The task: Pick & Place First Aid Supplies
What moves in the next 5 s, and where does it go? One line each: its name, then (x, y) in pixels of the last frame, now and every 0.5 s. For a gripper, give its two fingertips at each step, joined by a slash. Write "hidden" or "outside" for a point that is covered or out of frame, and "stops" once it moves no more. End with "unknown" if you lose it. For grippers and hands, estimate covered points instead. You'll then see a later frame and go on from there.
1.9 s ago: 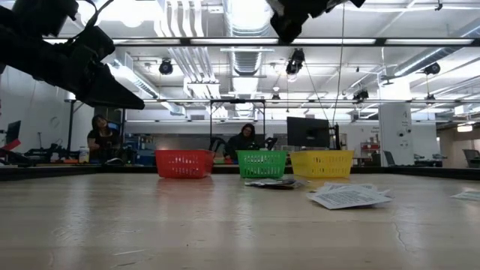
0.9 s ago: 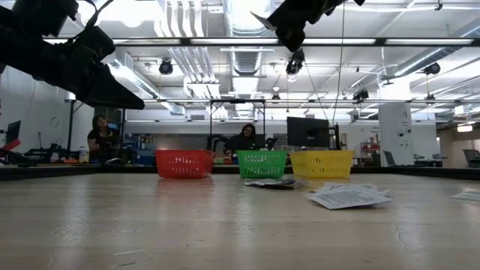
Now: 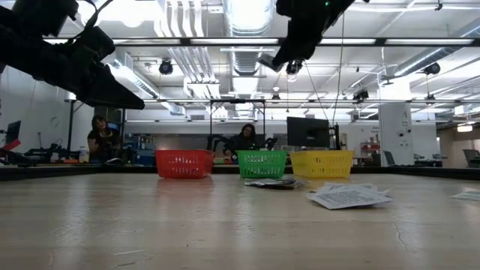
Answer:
small grey sachet: (269, 62) (261, 100) (262, 126) (261, 139) (259, 146) (259, 152) (258, 157) stops
robot's right gripper: (275, 66)/(275, 66) (266, 101)/(266, 101) (264, 124)/(264, 124) (265, 144)/(265, 144) (264, 144)/(264, 144) (265, 144)/(265, 145) (264, 143)/(266, 145) (264, 136)/(265, 138) (269, 107)/(270, 110) (273, 76)/(273, 80) (282, 59)/(280, 62)

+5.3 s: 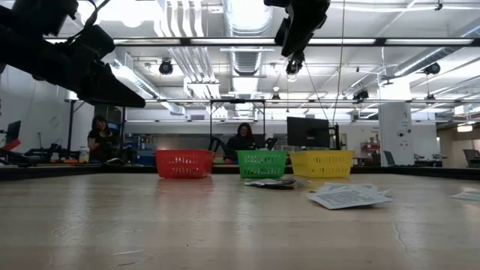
robot's right gripper: (287, 52)/(286, 54) (334, 47)/(333, 47) (357, 66)/(357, 67) (330, 93)/(330, 93) (327, 100)/(327, 100) (324, 99)/(320, 102) (310, 110)/(300, 118) (305, 126)/(294, 132) (308, 160)/(295, 164) (310, 183)/(298, 185) (310, 182)/(303, 183)

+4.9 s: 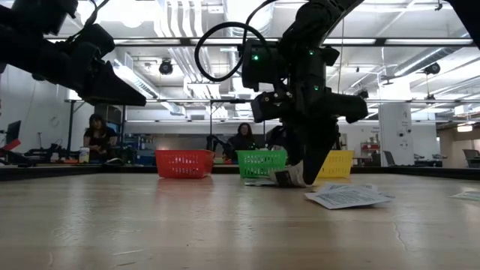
robot's right gripper: (310, 182)/(303, 183) (310, 182)/(307, 183) (309, 154)/(308, 154) (306, 136)/(306, 136) (298, 124)/(297, 124) (299, 125)/(295, 129) (296, 134)/(288, 140) (297, 151)/(288, 157) (300, 158)/(291, 163) (303, 164)/(295, 169) (308, 174)/(299, 177)

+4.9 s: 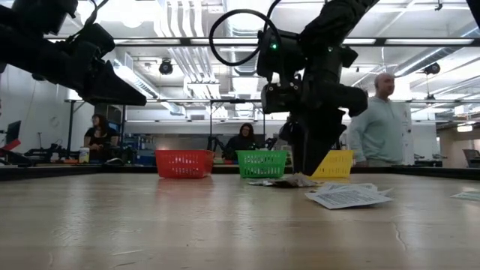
robot's right gripper: (308, 172)/(299, 176) (309, 180)/(300, 183) (308, 180)/(300, 183) (305, 180)/(297, 183) (309, 181)/(300, 184) (285, 148)/(277, 154) (328, 160)/(315, 165) (325, 178)/(312, 180) (315, 184)/(303, 183) (311, 186)/(304, 184) (309, 185)/(308, 185)

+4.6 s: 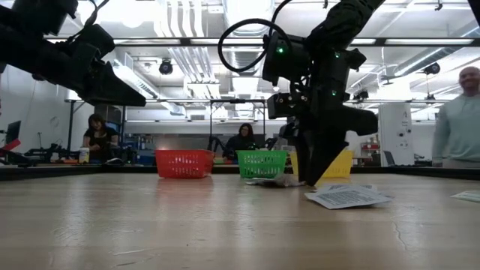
white first aid packet: (295, 180) (297, 177) (296, 167) (292, 128) (283, 101) (258, 127) (253, 123) (255, 143) (259, 155) stops
robot's right gripper: (310, 186)/(305, 184) (310, 185)/(309, 185) (313, 168)/(313, 168) (306, 87)/(306, 87) (298, 119)/(297, 119) (257, 117)/(257, 117) (259, 119)/(259, 119) (262, 144)/(262, 144) (265, 145)/(264, 144) (258, 130)/(258, 130) (265, 123)/(265, 123)

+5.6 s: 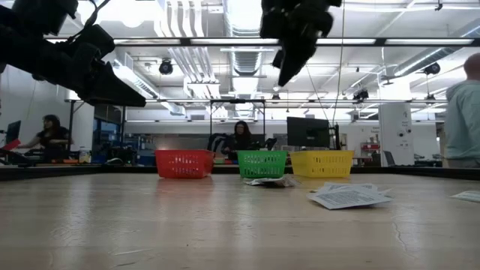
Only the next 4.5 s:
robot's right gripper: (281, 84)/(281, 84) (313, 57)/(312, 57) (342, 71)/(342, 71) (348, 97)/(348, 97) (309, 97)/(309, 97) (289, 116)/(289, 116) (278, 126)/(277, 127) (288, 125)/(278, 131) (314, 143)/(295, 149) (303, 145)/(285, 149)

